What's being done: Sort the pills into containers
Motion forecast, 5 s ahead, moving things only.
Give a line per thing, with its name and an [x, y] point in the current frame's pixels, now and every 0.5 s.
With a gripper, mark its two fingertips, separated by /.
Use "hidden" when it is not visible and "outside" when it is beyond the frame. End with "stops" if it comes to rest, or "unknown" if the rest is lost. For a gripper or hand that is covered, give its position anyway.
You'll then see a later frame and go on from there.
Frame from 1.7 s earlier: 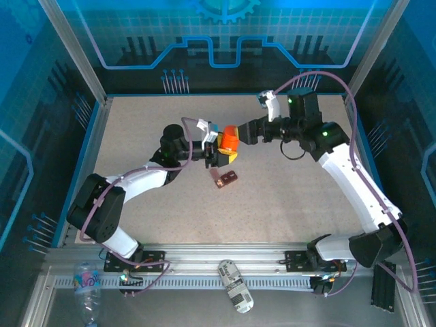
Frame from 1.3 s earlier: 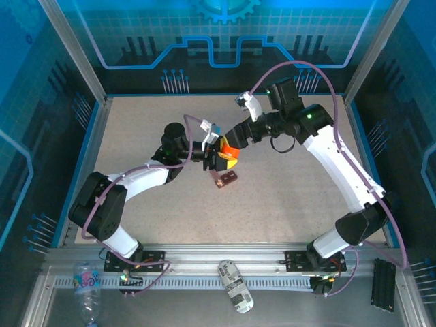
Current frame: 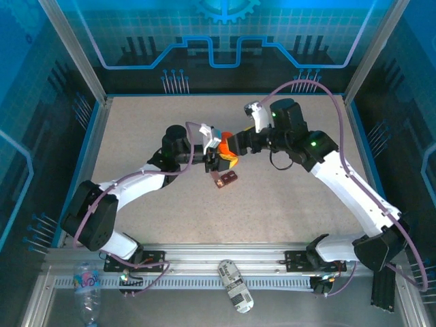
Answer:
orange pill bottle: [228, 146] [229, 149] [230, 150] [236, 153] [255, 156] [267, 156] [270, 157] stops
robot's left gripper: [234, 148]/[236, 159] [237, 149]/[238, 161] [238, 152]/[237, 163] [238, 153]/[237, 163] [224, 145]/[231, 165] [208, 132]/[223, 146] [206, 130]/[221, 144] [202, 126]/[219, 140] [195, 130]/[213, 138] [200, 135]/[201, 135] [204, 145]/[204, 145]
robot's right gripper: [228, 141]/[244, 133] [231, 156]/[242, 143] [223, 151]/[234, 139] [222, 147]/[228, 140] [251, 140]/[261, 137] [264, 146]/[275, 147] [267, 148]/[279, 150] [260, 139]/[279, 140] [237, 129]/[254, 124] [224, 168]/[239, 163] [227, 174]/[242, 170]

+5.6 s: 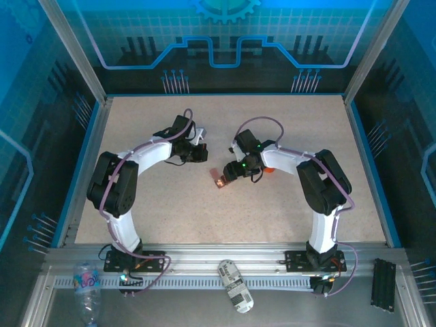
robot's left gripper: [206, 158]/[206, 158] [206, 164]/[207, 163] [209, 166]/[209, 166] [213, 169]/[213, 169] [218, 176]/[219, 176] [221, 182]/[221, 182] [222, 186]/[223, 186] [223, 185]/[224, 185] [226, 183]/[226, 183] [219, 157]/[227, 160] [180, 125]/[203, 132]
robot's right gripper: [228, 177]/[243, 173] [229, 177]/[243, 173] [228, 177]/[243, 173] [228, 177]/[242, 173] [229, 177]/[243, 173] [229, 176]/[243, 173] [230, 174]/[244, 171] [230, 174]/[243, 172] [230, 173]/[243, 171] [229, 157]/[242, 156] [256, 112]/[275, 114]

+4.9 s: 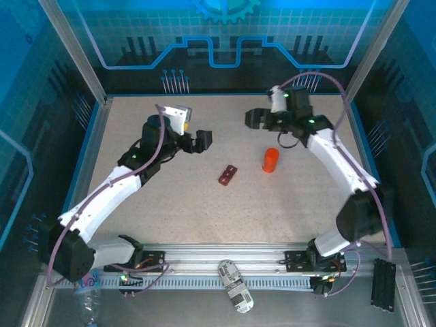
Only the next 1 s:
robot's left gripper: [188, 126]/[210, 132] [142, 134]/[168, 138] [144, 158]/[167, 160]
robot's right gripper: [245, 119]/[262, 120] [297, 131]/[322, 138] [299, 153]/[323, 158]

